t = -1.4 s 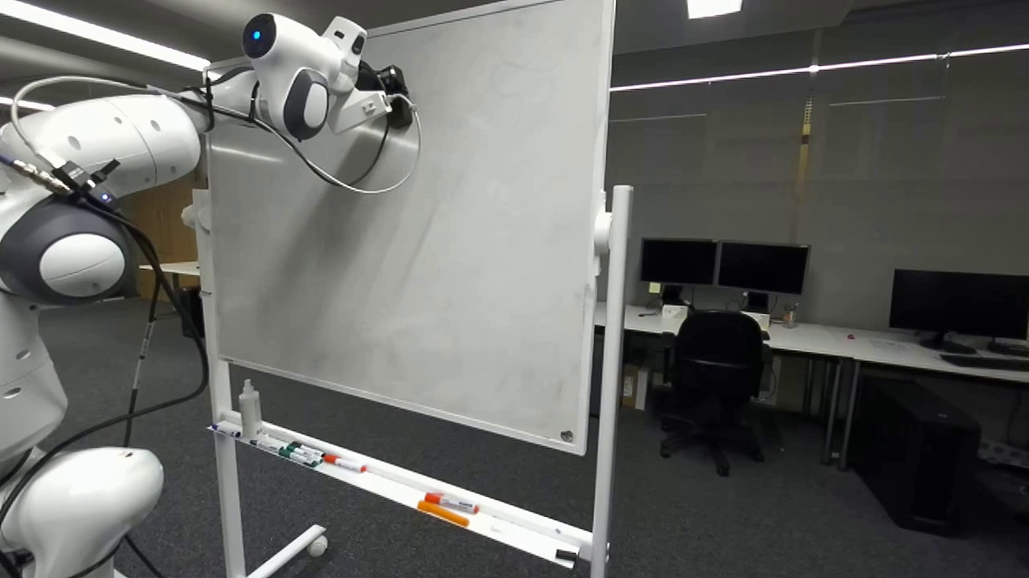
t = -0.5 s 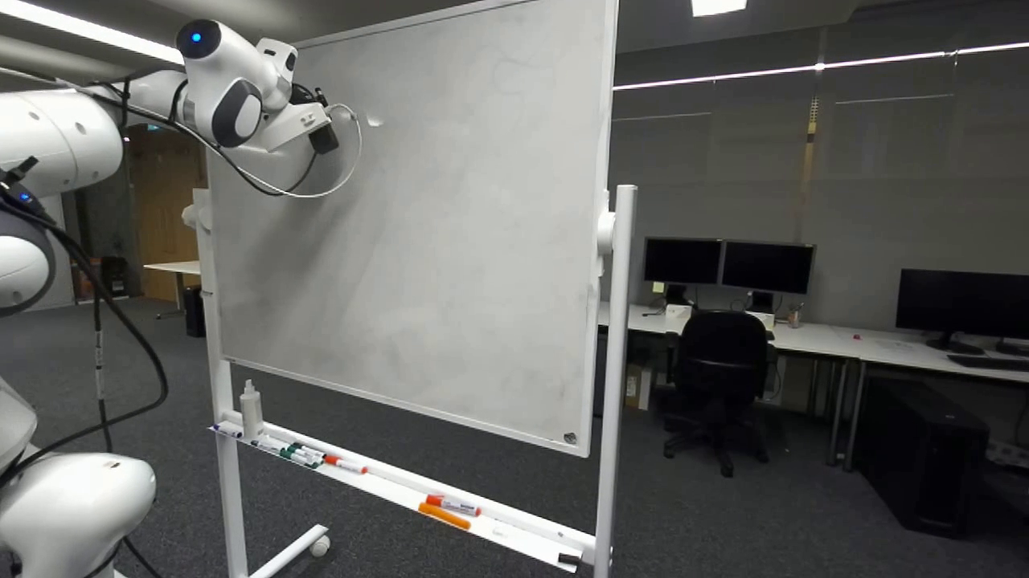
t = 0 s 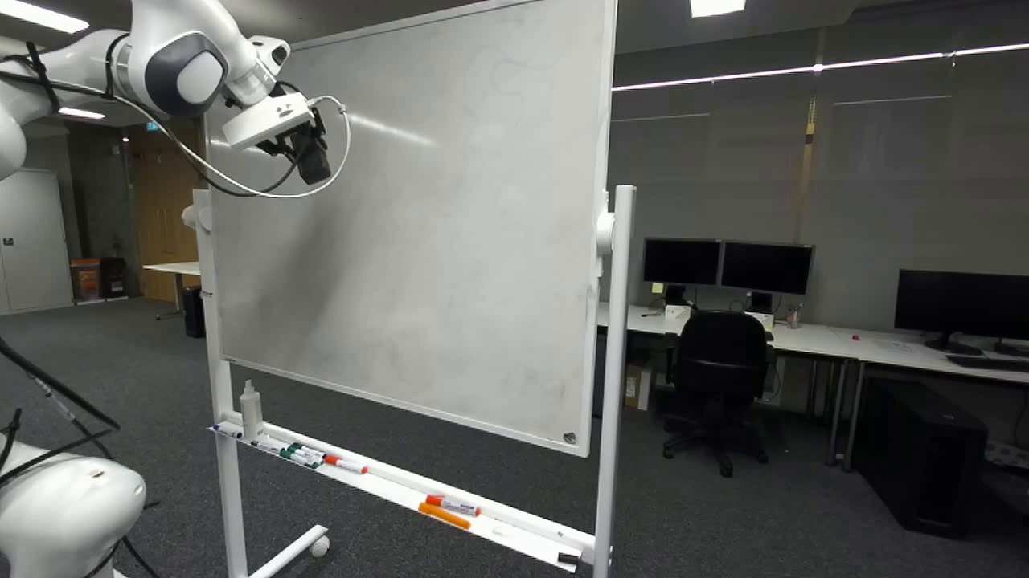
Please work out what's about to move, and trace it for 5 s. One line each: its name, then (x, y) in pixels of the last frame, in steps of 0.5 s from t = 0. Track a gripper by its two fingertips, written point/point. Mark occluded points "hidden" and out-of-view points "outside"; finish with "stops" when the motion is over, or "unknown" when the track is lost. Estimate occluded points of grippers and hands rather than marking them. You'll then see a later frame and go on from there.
black whiteboard eraser: (309, 151) (330, 197) (350, 243) (369, 288) (351, 317) (334, 346) (323, 377) (323, 403) (324, 409) (328, 432) (334, 449)
gripper: (329, 152)/(306, 162) (356, 239)/(331, 245) (389, 288)/(365, 290) (391, 288)/(366, 290) (389, 292)/(364, 293) (350, 346)/(331, 343) (335, 386)/(324, 377) (332, 414)/(325, 402) (328, 415)/(324, 402) (320, 446)/(325, 431) (337, 464)/(346, 449)

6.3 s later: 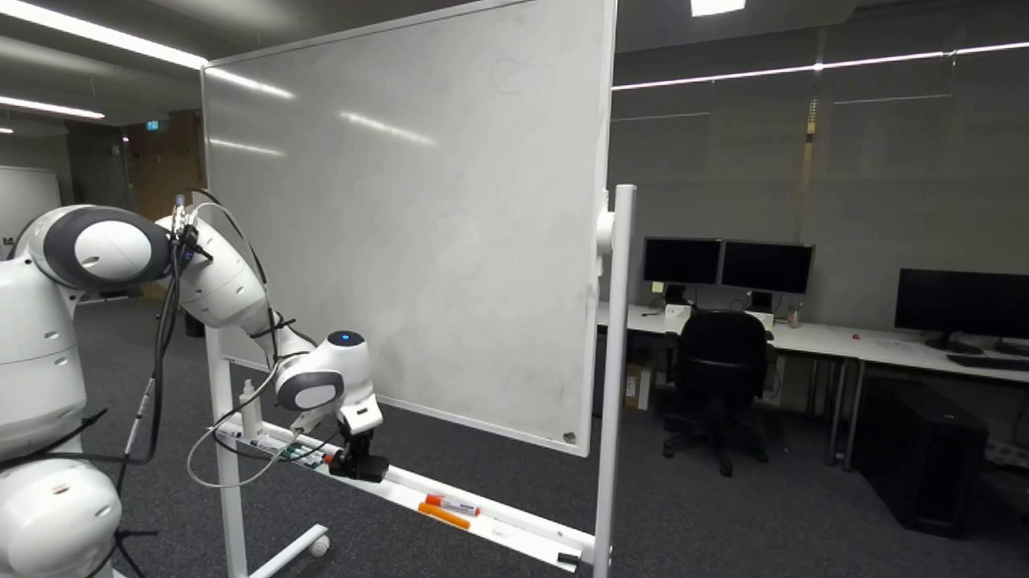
black whiteboard eraser: (359, 466) (358, 469) (369, 468) (375, 471) (376, 473) (380, 474) (386, 481) stops
gripper: (358, 477)/(367, 460) (357, 481)/(367, 464) (368, 478)/(377, 462) (376, 484)/(384, 468) (373, 481)/(383, 464) (378, 484)/(389, 467) (384, 492)/(395, 476) (382, 501)/(397, 476) (385, 499)/(398, 471) (367, 487)/(378, 459) (344, 476)/(353, 445)

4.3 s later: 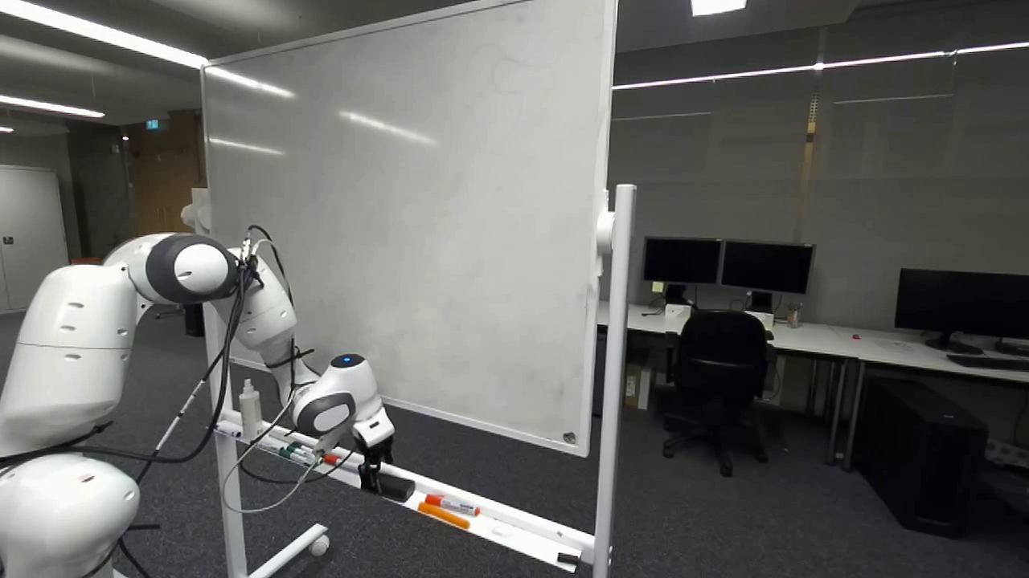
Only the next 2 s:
gripper: (380, 491)/(392, 463) (353, 482)/(363, 453) (334, 474)/(343, 444) (317, 445)/(324, 419) (305, 438)/(309, 413)

